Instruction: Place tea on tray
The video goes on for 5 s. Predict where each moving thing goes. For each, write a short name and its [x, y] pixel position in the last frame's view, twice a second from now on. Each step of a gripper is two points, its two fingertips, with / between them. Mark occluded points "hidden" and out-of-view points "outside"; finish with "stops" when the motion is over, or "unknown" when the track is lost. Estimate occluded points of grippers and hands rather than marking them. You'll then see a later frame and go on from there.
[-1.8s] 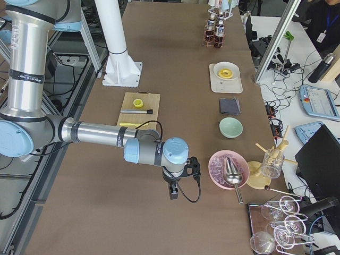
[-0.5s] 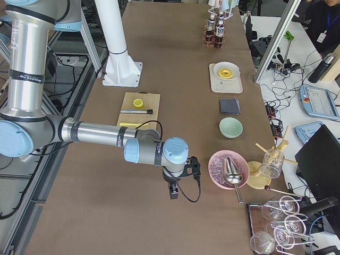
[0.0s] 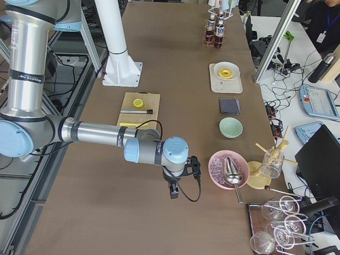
dark tea bottle with white cap: [210, 29] [210, 29] [210, 29] [210, 29] [210, 29] [210, 29] [210, 29] [210, 25] [210, 21] [210, 16] [207, 14]
robot's left gripper: outside outside outside outside/[202, 2] [206, 10]/[205, 15] [209, 14]/[208, 18] [213, 15]/[212, 19] [213, 16]/[212, 19] [213, 15]/[212, 17] [213, 3]/[212, 5] outside
robot's right gripper: [169, 175]/[172, 194] [170, 174]/[173, 193] [170, 174]/[173, 193] [171, 172]/[174, 191] [171, 169]/[175, 188] stops

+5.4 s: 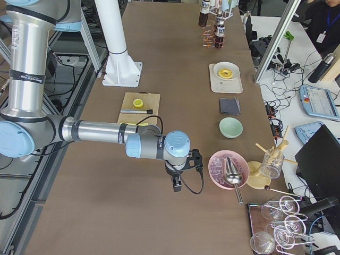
dark tea bottle with white cap: [204, 12] [195, 44] [188, 61] [187, 63] [187, 66] stops
robot's left gripper: [206, 7]/[204, 8] [198, 33]/[197, 35] [190, 49]/[188, 51] [189, 53]/[187, 55] [189, 52]/[187, 55] [192, 39]/[187, 45] [196, 19]/[193, 24] [197, 6]/[193, 11] outside/[192, 5] stops
robot's right gripper: [172, 168]/[176, 187] [172, 168]/[176, 186] [172, 168]/[176, 186] [172, 168]/[176, 186] [172, 168]/[176, 186] [173, 166]/[177, 184] [180, 147]/[186, 165] [198, 100]/[203, 116] [197, 64]/[201, 78] [190, 50]/[191, 60] [188, 50]/[189, 58]

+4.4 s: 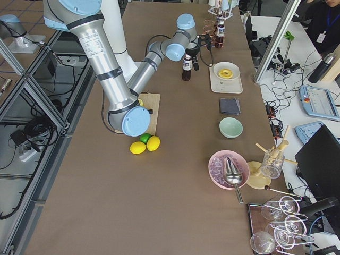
dark tea bottle with white cap: [187, 67] [187, 67] [187, 67] [187, 67] [187, 67] [187, 67] [192, 67] [203, 67] [214, 66] [220, 69] [223, 73]
robot's right gripper: [192, 53]/[194, 64] [188, 49]/[189, 57] [186, 51]/[187, 58] [185, 52]/[186, 58] [187, 53]/[188, 59] [187, 54]/[188, 60] [189, 55]/[189, 58] [197, 50]/[198, 53] [219, 52]/[220, 55] [230, 60]/[231, 63] [229, 62]/[231, 65]

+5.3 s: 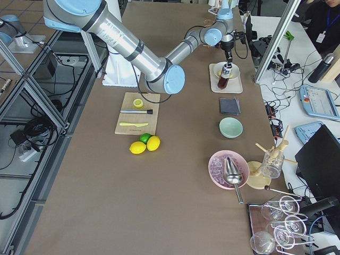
robot's left gripper: outside/[191, 4] outside/[192, 4] outside/[192, 4] outside/[191, 4] outside outside outside outside stops
robot's right gripper: [228, 63]/[229, 66] [227, 64]/[228, 67] [228, 60]/[230, 67] [230, 57]/[233, 66] [227, 71]/[231, 82] [211, 111]/[216, 125] [186, 154]/[190, 171] [176, 169]/[178, 187] stops

